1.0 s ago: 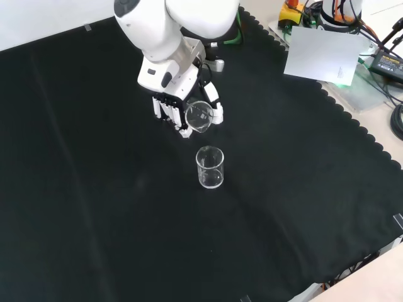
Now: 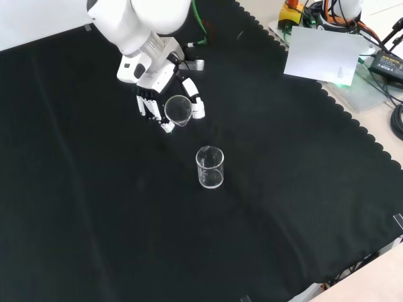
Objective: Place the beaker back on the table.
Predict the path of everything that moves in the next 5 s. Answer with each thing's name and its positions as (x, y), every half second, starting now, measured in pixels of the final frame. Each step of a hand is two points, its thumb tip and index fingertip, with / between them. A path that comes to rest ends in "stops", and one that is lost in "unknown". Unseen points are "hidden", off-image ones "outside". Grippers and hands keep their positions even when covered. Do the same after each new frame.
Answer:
clear glass beaker: (179, 111) (180, 112) (186, 118) (187, 118) (187, 118) (185, 118) (182, 118) (181, 120) stops
white robot hand: (198, 116)/(171, 130) (200, 117)/(173, 130) (204, 122)/(179, 135) (205, 123)/(180, 134) (205, 123)/(179, 133) (202, 124)/(175, 131) (199, 125)/(172, 132) (198, 127)/(172, 135) (199, 129)/(173, 136) (202, 128)/(175, 137) (198, 127)/(173, 135)

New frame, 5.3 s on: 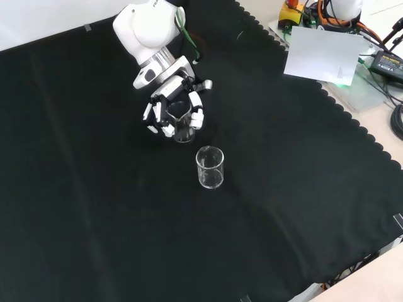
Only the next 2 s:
white robot hand: (195, 126)/(171, 134) (194, 122)/(169, 130) (195, 119)/(164, 128) (195, 113)/(160, 121) (197, 103)/(159, 109)

